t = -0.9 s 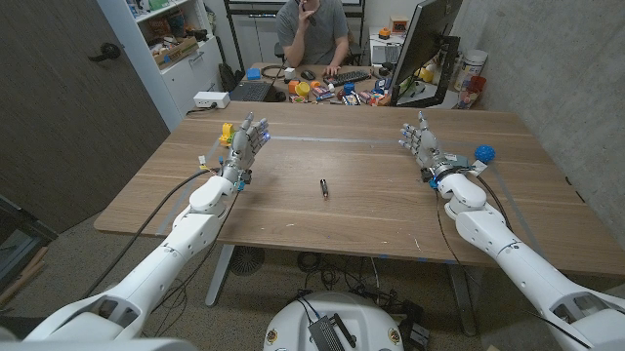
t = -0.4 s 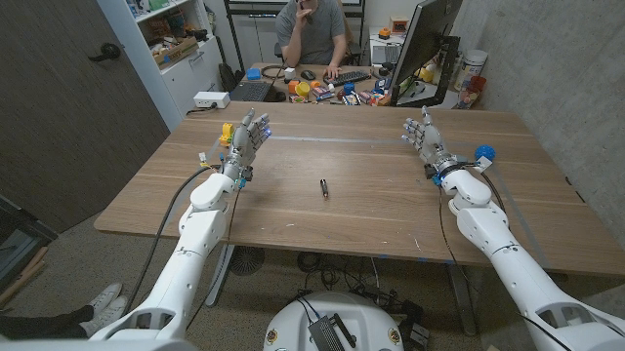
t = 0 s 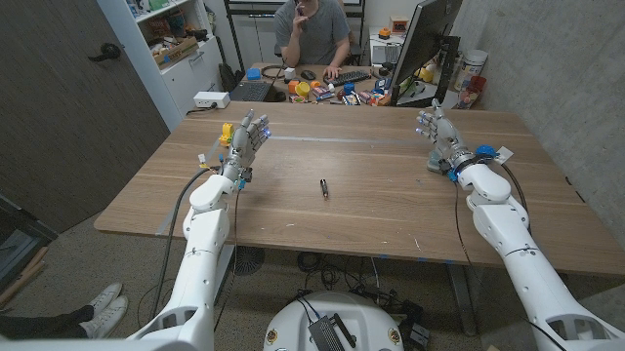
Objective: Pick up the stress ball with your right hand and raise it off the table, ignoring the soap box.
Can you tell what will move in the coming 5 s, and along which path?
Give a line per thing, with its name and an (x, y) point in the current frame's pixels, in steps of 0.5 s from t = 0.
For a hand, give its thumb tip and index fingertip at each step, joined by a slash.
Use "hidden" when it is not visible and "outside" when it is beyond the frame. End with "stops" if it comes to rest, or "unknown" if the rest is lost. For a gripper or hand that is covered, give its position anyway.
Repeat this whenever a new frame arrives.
left robot hand: (252, 110)/(266, 116) (253, 113)/(268, 119) (256, 114)/(270, 120) (260, 113)/(274, 118) (267, 108)/(279, 113) (272, 104)/(283, 109) (275, 101)/(287, 106) stops
right robot hand: (435, 99)/(420, 112) (444, 98)/(436, 107) (448, 100)/(453, 103) (451, 105)/(462, 99) (453, 112)/(467, 98) (460, 119)/(478, 104) (473, 129)/(491, 114) (474, 134)/(492, 120) (473, 137)/(489, 126) (475, 142)/(491, 133) (474, 147)/(489, 138)
human hand on the right: (325, 74)/(329, 78) (324, 74)/(328, 78) (308, 27)/(306, 24) (307, 11)/(305, 2) (321, 39)/(323, 40) (325, 63)/(328, 71) stops
gloved human hand: outside outside outside outside outside outside (3, 161)/(18, 164) (14, 164)/(28, 168) (27, 169)/(41, 173) (36, 176)/(50, 180) (38, 179)/(51, 183)

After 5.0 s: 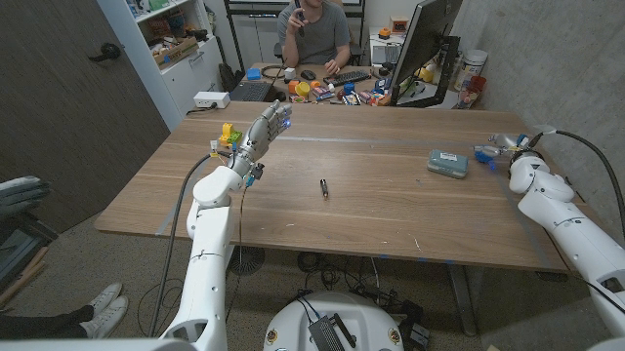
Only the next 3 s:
blue stress ball: (484, 154) (484, 154) (485, 154) (485, 155) (494, 139) (517, 85) (539, 21)
right robot hand: (474, 147)/(489, 138) (473, 151)/(486, 142) (477, 156)/(486, 144) (479, 160)/(484, 145) (489, 143)/(494, 129) (511, 89)/(519, 71) (533, 28)/(542, 5)
gloved human hand: (38, 179)/(51, 183) (40, 183)/(52, 189) (38, 188)/(49, 194) (24, 194)/(27, 202) outside outside outside

